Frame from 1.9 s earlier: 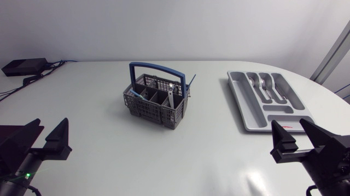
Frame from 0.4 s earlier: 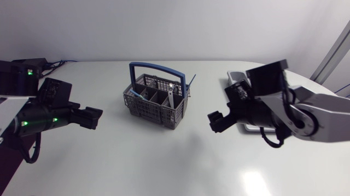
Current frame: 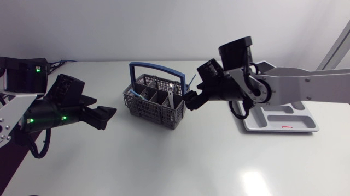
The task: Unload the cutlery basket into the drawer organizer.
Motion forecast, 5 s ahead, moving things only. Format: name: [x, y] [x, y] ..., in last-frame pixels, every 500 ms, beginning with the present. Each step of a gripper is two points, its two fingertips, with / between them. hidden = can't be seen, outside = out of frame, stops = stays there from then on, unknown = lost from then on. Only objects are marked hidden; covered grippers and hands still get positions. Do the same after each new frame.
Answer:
grey cutlery basket with blue handle: [156, 100] [156, 100] [170, 119] [172, 120] [174, 122] stops
light blue plastic knife: [142, 98] [141, 98] [150, 118] [152, 120] [154, 122] [154, 114] [153, 105] [153, 96] [168, 86] [184, 75] [193, 70]
light green plastic spoon: [144, 100] [143, 100] [154, 121] [155, 123] [157, 125] [157, 126] [157, 126] [157, 126] [157, 126] [157, 126] hidden
white plastic spoon: [171, 101] [171, 102] [189, 122] [190, 124] [192, 126] [193, 127] stops
robot's left gripper: [97, 100]/[118, 111] [98, 96]/[119, 107] [106, 99]/[126, 112] [124, 106]/[136, 126] [138, 107]/[142, 120] [145, 113]/[146, 119] [146, 110]/[146, 111] [137, 85]/[137, 86] [128, 72]/[129, 74] [181, 78]/[182, 79] [195, 75]/[195, 76]
robot's right gripper: [182, 99]/[198, 88] [177, 90]/[181, 87] [196, 109]/[200, 107] [208, 129]/[224, 112] [205, 151]/[220, 127] [206, 151]/[220, 127] [206, 156]/[221, 131] [208, 158]/[222, 133] [209, 129]/[226, 109] [203, 85]/[215, 94] [192, 64]/[202, 79]

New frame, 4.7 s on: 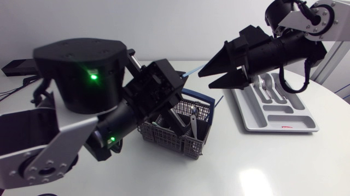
light blue plastic knife: [191, 72] [194, 68] [196, 65] [211, 59] [255, 72] [253, 109] [248, 113] stops
light green plastic spoon: [157, 126] hidden hidden hidden [157, 126] [157, 126] [157, 126] [158, 126] [161, 124] [163, 123] [161, 115]
robot's left gripper: [188, 74]/[189, 75] [196, 76]/[197, 77] [198, 73]/[199, 76] [180, 62]/[194, 87] [152, 81]/[162, 104] [148, 93]/[155, 117] [147, 107]/[148, 133] [154, 114]/[152, 128] [156, 116]/[155, 121] [160, 122]/[160, 123] [156, 110]/[156, 111]
robot's right gripper: [196, 75]/[208, 88] [190, 66]/[199, 78] [189, 70]/[191, 73] [193, 62]/[194, 63] [255, 80]/[256, 80] [250, 106]/[252, 106] [241, 106]/[257, 105] [222, 121]/[241, 108] [221, 132]/[240, 117] [222, 137]/[241, 121] [222, 139]/[241, 122]

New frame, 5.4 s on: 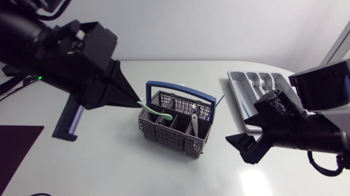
light green plastic spoon: [155, 111] [180, 79] [192, 59] [201, 41] [201, 46] [202, 45] [211, 44] [243, 65] [278, 103] [289, 120] [291, 122]
robot's left gripper: [139, 106]/[139, 107] [161, 90]/[162, 92] [198, 62]/[199, 63] [197, 41]/[198, 41] [198, 48]/[198, 48] [199, 49]/[199, 50] [191, 62]/[207, 75] [153, 48]/[173, 69] [144, 68]/[160, 93] [162, 101]/[172, 131] [171, 113]/[181, 144]
robot's right gripper: [225, 141]/[245, 123] [228, 129]/[248, 118] [224, 91]/[237, 96] [212, 56]/[222, 76] [197, 38]/[202, 59] [194, 44]/[195, 49] [196, 43]/[196, 43] [237, 58]/[237, 58] [275, 108]/[275, 108] [290, 125]/[290, 125] [290, 122]/[290, 122]

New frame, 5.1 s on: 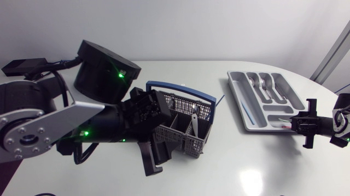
white plastic spoon: [195, 126] [195, 126] [195, 126] [195, 126] [195, 126] [196, 127] [196, 128] [195, 132] [193, 136] [191, 140] [190, 143]
robot's left gripper: [172, 115]/[182, 145] [177, 121]/[186, 150] [177, 121]/[186, 150] [181, 123]/[190, 151] [190, 117]/[201, 140] [193, 112]/[205, 132] [197, 114]/[208, 134] [197, 123]/[204, 138] [194, 134]/[198, 147] [192, 137]/[194, 143] [184, 133]/[186, 138]
robot's right gripper: [289, 122]/[290, 120] [291, 119]/[296, 100] [287, 124]/[293, 104] [285, 119]/[294, 98] [263, 118]/[277, 97] [241, 132]/[255, 111] [240, 139]/[254, 119] [241, 139]/[255, 118] [241, 140]/[254, 119] [241, 143]/[254, 122] [240, 145]/[254, 123]

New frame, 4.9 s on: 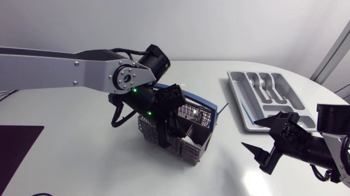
white plastic spoon: [190, 143] [190, 143] [190, 143] [190, 143] [190, 143] [191, 143] [191, 143] [188, 141] [181, 131] [189, 112] [206, 90]
robot's left gripper: [185, 133]/[186, 138] [177, 129]/[179, 134] [179, 133]/[183, 136] [181, 135]/[187, 139] [181, 135]/[188, 139] [184, 137]/[188, 140] [187, 139]/[188, 140] [180, 139]/[180, 139] [175, 123]/[175, 123] [171, 122]/[171, 122] [200, 102]/[200, 102]
robot's right gripper: [240, 145]/[254, 123] [240, 147]/[254, 126] [241, 146]/[255, 124] [242, 147]/[256, 125] [242, 148]/[256, 126] [242, 148]/[256, 126] [243, 148]/[257, 126] [244, 150]/[259, 127] [247, 151]/[264, 128] [248, 142]/[265, 123] [253, 119]/[267, 112]

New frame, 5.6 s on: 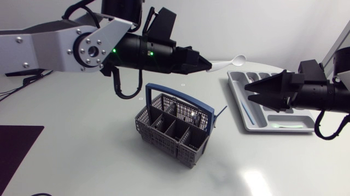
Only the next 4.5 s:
white plastic spoon: [226, 64] [225, 65] [226, 65] [229, 62] [249, 81] [286, 103] [287, 114] [287, 122] [287, 123] [286, 124]
robot's left gripper: [213, 66]/[213, 66] [213, 69]/[213, 69] [217, 68]/[217, 68] [218, 74]/[221, 74] [181, 46]/[198, 52] [142, 66]/[157, 78] [131, 94]/[144, 110] [125, 113]/[137, 130] [127, 124]/[138, 140] [133, 124]/[144, 138]
robot's right gripper: [244, 87]/[247, 99] [230, 52]/[229, 69] [221, 59]/[222, 69] [224, 58]/[224, 59] [243, 78]/[243, 79] [280, 104]/[280, 104] [289, 120]/[289, 120] [284, 128]/[284, 123] [259, 120]/[262, 102] [215, 115]/[223, 104]

